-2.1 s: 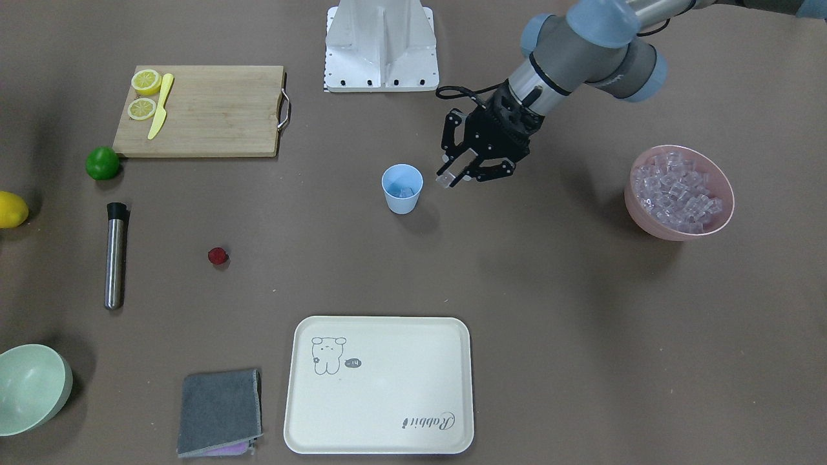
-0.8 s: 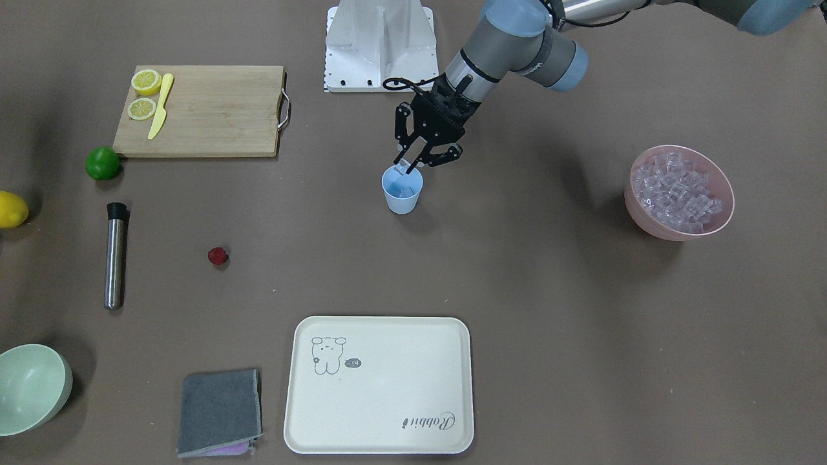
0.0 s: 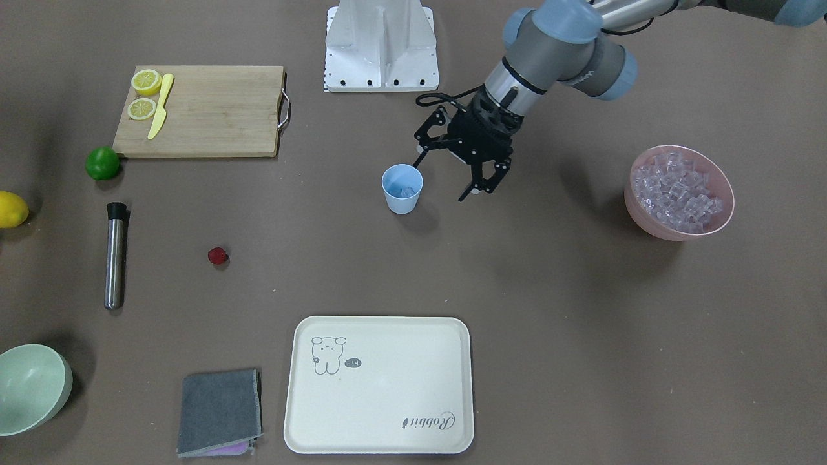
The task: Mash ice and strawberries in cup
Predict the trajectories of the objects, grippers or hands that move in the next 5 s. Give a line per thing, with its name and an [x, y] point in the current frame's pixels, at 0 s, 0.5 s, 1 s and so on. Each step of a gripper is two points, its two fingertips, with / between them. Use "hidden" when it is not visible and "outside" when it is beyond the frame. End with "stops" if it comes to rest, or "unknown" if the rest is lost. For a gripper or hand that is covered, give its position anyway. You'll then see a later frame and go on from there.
robot's left gripper: [457, 197]/[417, 166] [549, 222]/[505, 189] [677, 240]/[625, 208] [768, 240]/[709, 208] [812, 233]/[751, 203] [820, 232]/[758, 202] [823, 227]/[761, 197] stops
robot's right gripper: outside outside [98, 218]/[34, 240] [183, 214]/[126, 234] [217, 220]/[165, 238] [228, 231]/[178, 248] [232, 248]/[185, 265] [238, 254]/[192, 272] [237, 255]/[201, 269] [237, 255]/[207, 267] [228, 259]/[212, 265]

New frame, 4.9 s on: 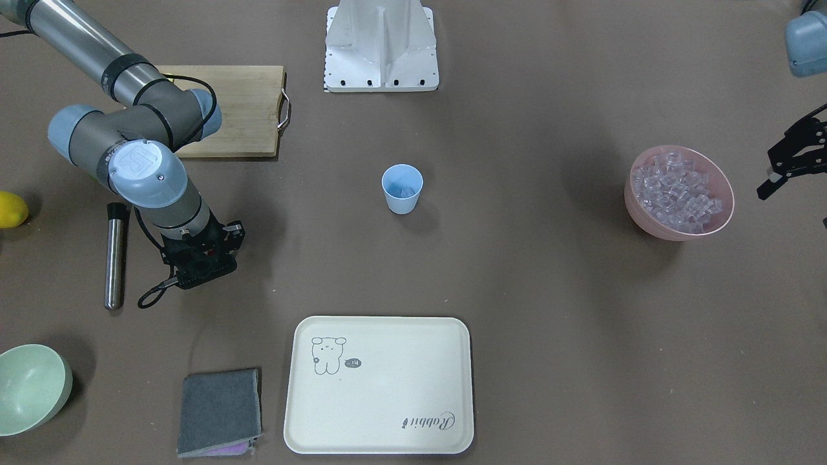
red strawberry: hidden hidden [236, 235] [272, 219] [321, 197] [359, 177] [385, 167] [396, 169] [401, 176] [405, 181] [407, 183]
robot's right gripper: [228, 258]/[212, 265] [222, 259]/[205, 266] [238, 244]/[220, 252] [290, 222]/[273, 233] [335, 198]/[321, 210] [375, 176]/[362, 189] [400, 165]/[388, 177] [409, 168]/[398, 180] [414, 174]/[403, 186] [416, 181]/[405, 192] [419, 179]/[405, 195]

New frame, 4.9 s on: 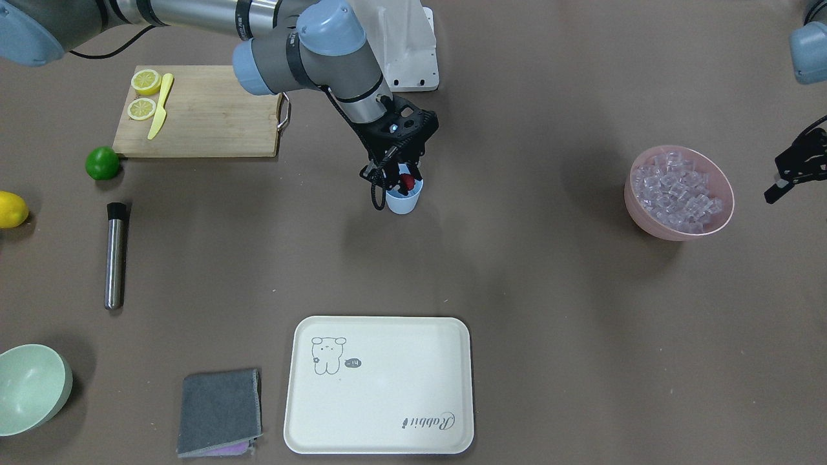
robot's left gripper: outside/[769, 201] outside/[769, 201] outside/[768, 198] outside/[768, 197] outside/[767, 197] outside/[769, 200] outside/[767, 197] outside/[766, 203] outside/[760, 219] outside/[762, 222] outside/[760, 230]
robot's right gripper: [418, 180]/[406, 194] [424, 170]/[398, 198] [400, 177]/[366, 214] [330, 215]/[284, 249] [240, 250]/[184, 275] [174, 271]/[116, 288] [129, 278]/[70, 288] [121, 280]/[64, 288] [127, 286]/[74, 293] [135, 287]/[90, 294] [130, 288]/[102, 293]

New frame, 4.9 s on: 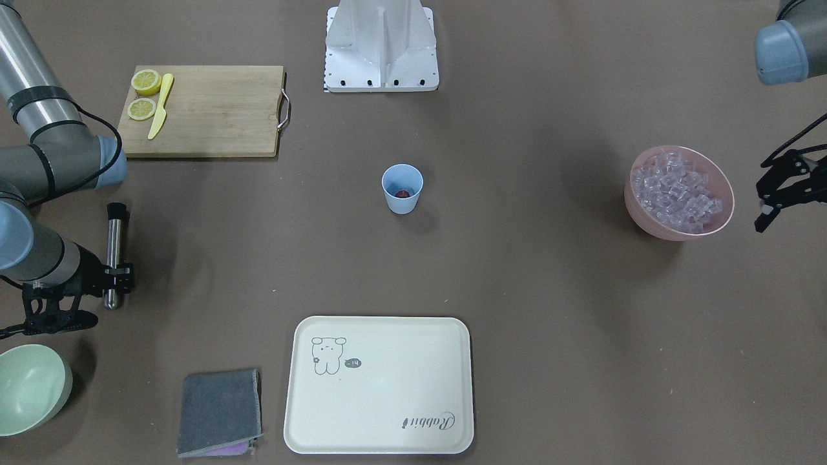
steel muddler with black tip: [115, 256] [114, 258] [110, 263] [105, 268] [119, 274] [157, 273] [219, 251] [294, 209] [347, 183] [377, 165] [386, 155]
robot's left gripper: outside/[761, 229] outside/[756, 234] [825, 259]/[753, 233] [821, 255]/[750, 229] [811, 248]/[745, 223] [811, 251]/[747, 227] [813, 255]/[750, 232] [814, 256]/[753, 236] [814, 252]/[755, 233] [806, 245]/[750, 226] [804, 238]/[749, 220]
robot's right gripper: [130, 288]/[101, 293] [124, 292]/[108, 294] [114, 305]/[97, 308] [105, 309]/[87, 314] [128, 308]/[108, 314] [154, 306]/[133, 314] [224, 272]/[203, 283] [307, 214]/[287, 226] [359, 180]/[342, 193] [392, 152]/[375, 163] [400, 138]/[383, 147]

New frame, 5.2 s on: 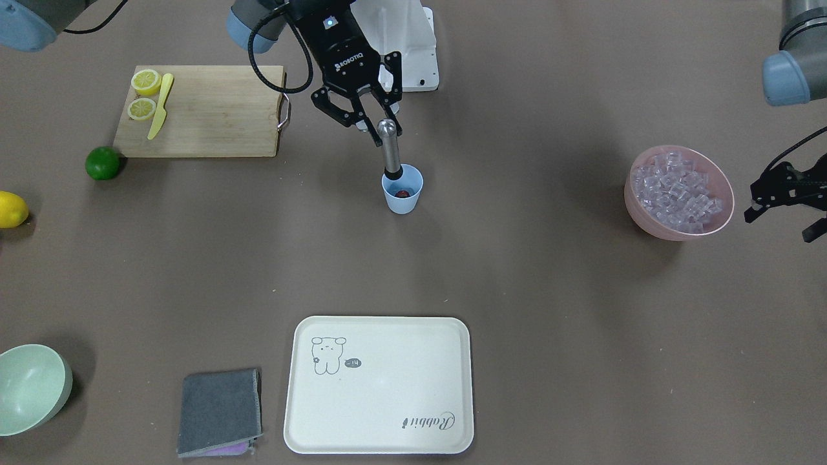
steel muddler with black tip: [390, 150] [396, 153] [401, 157] [406, 161] [406, 165] [412, 157] [417, 149] [413, 151] [411, 158] [411, 166] [410, 173]
robot's right gripper: [402, 137]/[385, 146] [412, 138]/[396, 146] [418, 147]/[402, 154] [419, 152]/[404, 160] [419, 157]/[405, 164] [424, 155]/[409, 162] [432, 137]/[417, 145] [428, 139]/[413, 147] [427, 154]/[412, 162] [424, 162]/[409, 170] [426, 164]/[411, 171]

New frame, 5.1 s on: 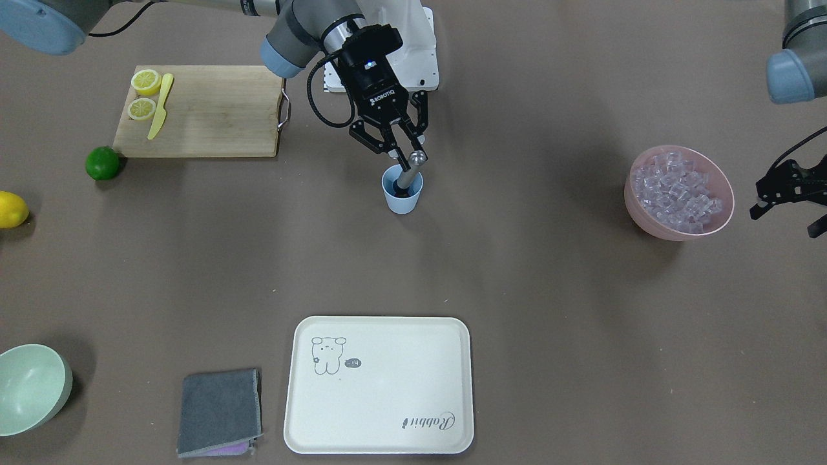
steel muddler with black tip: [410, 174] [411, 167] [412, 159] [396, 180] [317, 206] [231, 233] [149, 258] [131, 261] [118, 263] [111, 264] [105, 266]
robot's left gripper: [809, 233]/[755, 216] [806, 235]/[752, 218] [805, 237]/[751, 219] [805, 239]/[750, 220] [817, 241]/[758, 220] outside/[767, 213] outside/[775, 208] outside/[777, 203] outside/[776, 201] outside/[779, 204] outside/[782, 206]
robot's right gripper: [425, 165]/[411, 172] [428, 160]/[414, 168] [430, 153]/[415, 163] [390, 200]/[374, 212] [302, 253]/[286, 265] [213, 289]/[198, 298] [151, 293]/[137, 300] [125, 301]/[112, 305] [119, 299]/[106, 303] [109, 303]/[96, 306] [108, 302]/[95, 305]

